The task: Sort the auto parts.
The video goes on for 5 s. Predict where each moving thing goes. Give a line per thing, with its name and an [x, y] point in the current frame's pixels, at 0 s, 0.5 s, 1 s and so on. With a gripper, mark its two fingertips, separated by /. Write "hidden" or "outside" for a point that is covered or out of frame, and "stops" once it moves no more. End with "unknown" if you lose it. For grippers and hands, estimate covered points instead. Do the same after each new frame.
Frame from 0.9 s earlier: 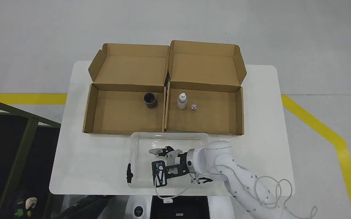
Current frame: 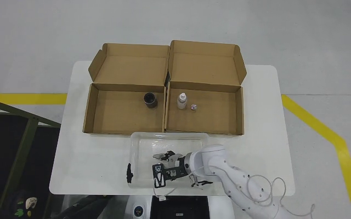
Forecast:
silver metal cylindrical bushing: hidden hidden hidden [149, 156] [147, 141] [150, 129] [148, 124] [146, 118] [145, 115] hidden hidden
robot's right gripper: [159, 179]/[156, 155] [158, 176]/[156, 160] [153, 171]/[152, 161] [146, 163]/[145, 152] [144, 147]/[144, 135] [146, 136]/[147, 124] [146, 126]/[148, 114] [142, 122]/[143, 111] [138, 121]/[139, 112] [140, 121]/[140, 112] [143, 121]/[143, 112]

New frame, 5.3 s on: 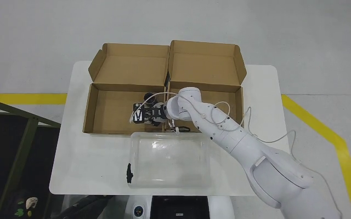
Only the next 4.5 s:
robot's right gripper: [144, 122]/[144, 113] [141, 123]/[140, 107] [127, 117]/[127, 98] [140, 119]/[143, 98] [178, 115]/[190, 91] [212, 121]/[234, 93] [232, 128]/[263, 98] [238, 132]/[271, 103] stops

